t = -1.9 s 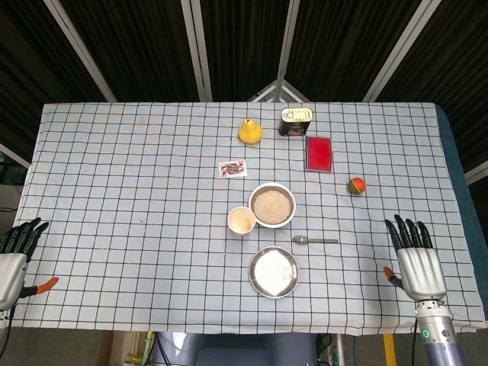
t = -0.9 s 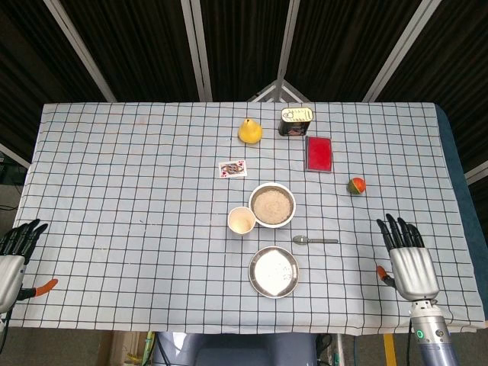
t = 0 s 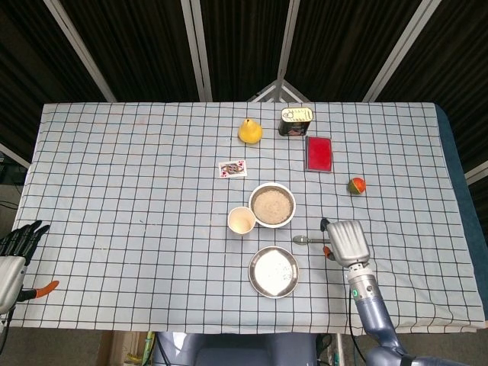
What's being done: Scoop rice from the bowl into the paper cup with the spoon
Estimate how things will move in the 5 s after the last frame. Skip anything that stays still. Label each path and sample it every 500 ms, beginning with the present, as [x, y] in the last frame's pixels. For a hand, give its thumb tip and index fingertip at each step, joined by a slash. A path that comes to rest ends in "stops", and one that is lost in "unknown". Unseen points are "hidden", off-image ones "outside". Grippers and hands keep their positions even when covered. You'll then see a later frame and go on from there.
metal spoon: [314, 240] [314, 240] [314, 240] [314, 240] [314, 240] [314, 239] [320, 232] [330, 220] [321, 207] [313, 200] [308, 201]
right robot hand: [325, 247]/[323, 230] [326, 245]/[326, 234] [327, 243]/[328, 236] [328, 243]/[329, 237] [330, 243]/[331, 238] [330, 243]/[331, 238] [337, 236]/[338, 230] [349, 224]/[351, 218] [335, 211]/[336, 205] [324, 203]/[325, 196] [316, 203]/[316, 196]

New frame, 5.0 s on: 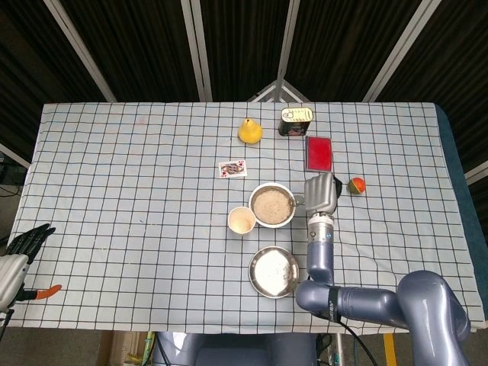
metal spoon: [308, 201] [302, 200] [294, 200] [288, 202] [283, 205] [280, 206] [282, 208] [284, 210] stops
right robot hand: [316, 203]/[316, 196] [310, 201]/[310, 194] [302, 201]/[302, 194] [296, 205]/[296, 198] [289, 208]/[289, 201] [287, 210]/[287, 203] [290, 210]/[290, 203] [295, 212]/[294, 205] [298, 213]/[297, 207] stops

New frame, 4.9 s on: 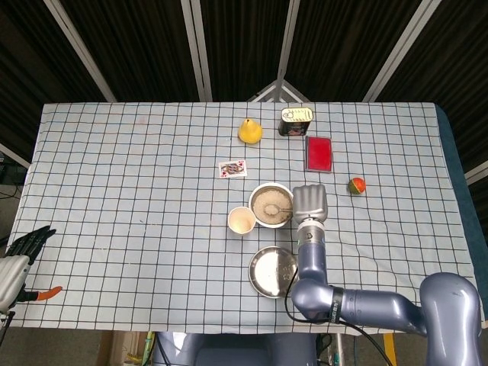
metal spoon: [286, 210] [285, 205] [283, 204] [284, 204] [282, 204] [275, 207] [266, 214] [262, 214] [257, 218] [252, 220] [249, 219]
right robot hand: [301, 213]/[300, 207] [302, 209]/[301, 203] [300, 209]/[299, 203] [302, 209]/[301, 203] [300, 208]/[299, 202] [293, 211]/[292, 205] [282, 216]/[281, 210] [276, 215]/[274, 209] [269, 220]/[267, 213] [261, 222]/[258, 215] [257, 221]/[253, 214]

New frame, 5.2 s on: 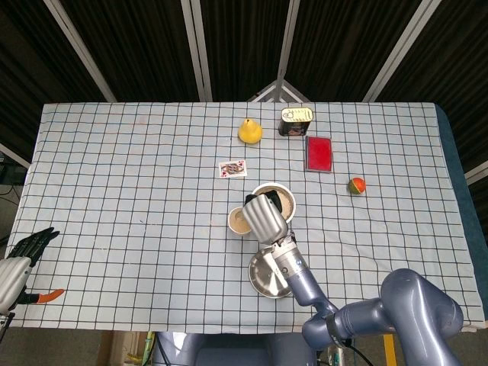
metal spoon: [249, 219] [248, 219] [246, 219] [249, 214] [262, 206] [290, 214] [306, 248] [297, 263] [290, 264] stops
right robot hand: [257, 220]/[253, 213] [255, 221]/[250, 214] [253, 221]/[247, 214] [255, 216]/[250, 209] [271, 207]/[266, 201] [304, 213]/[300, 207] [319, 246]/[315, 240] [312, 260]/[308, 254] [303, 263]/[299, 256] [300, 264]/[296, 257] [308, 259]/[303, 246]

